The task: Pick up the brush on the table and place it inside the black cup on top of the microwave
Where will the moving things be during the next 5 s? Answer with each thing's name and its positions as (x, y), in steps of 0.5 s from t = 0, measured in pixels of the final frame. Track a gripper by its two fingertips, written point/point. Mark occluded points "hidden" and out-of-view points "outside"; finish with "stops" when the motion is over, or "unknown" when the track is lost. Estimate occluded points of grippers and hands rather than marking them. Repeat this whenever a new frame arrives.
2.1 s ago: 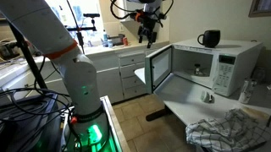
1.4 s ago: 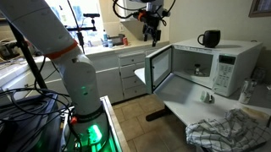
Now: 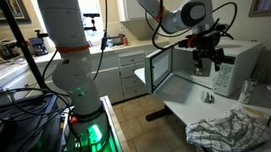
small pale green brush: (207, 98) (207, 98) (207, 98) (207, 98) (207, 98) (204, 95) (203, 90) (199, 80) (196, 69) (196, 51) (196, 33)
gripper: (217, 71)/(202, 69) (217, 89)/(201, 86) (218, 92)/(202, 88) (214, 93)/(199, 91) (209, 93)/(196, 92) (203, 94)/(198, 94) (203, 92)/(198, 91) (197, 86)/(192, 86) (197, 67)/(192, 68) (197, 32)/(192, 35) (197, 30)/(192, 33)

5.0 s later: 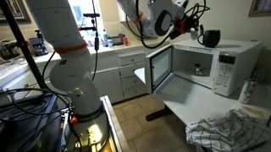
small pale green brush: (196, 33) (200, 17) (207, 7) (211, 7) (214, 15) (215, 22) (214, 26) (213, 30) stops
gripper: (197, 30)/(192, 33) (205, 2)/(200, 6) outside/(201, 1) outside (220, 6)/(215, 8) (217, 15)/(212, 16) (216, 20)/(211, 21) (214, 22)/(209, 23) (216, 23)/(207, 24) (217, 23)/(204, 25) (218, 21)/(205, 24)

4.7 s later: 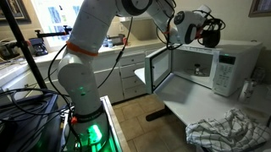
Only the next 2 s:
gripper: (217, 23)/(204, 25) (218, 19)/(204, 23) (215, 20)/(202, 24) (216, 21)/(202, 25) (215, 16)/(201, 21)

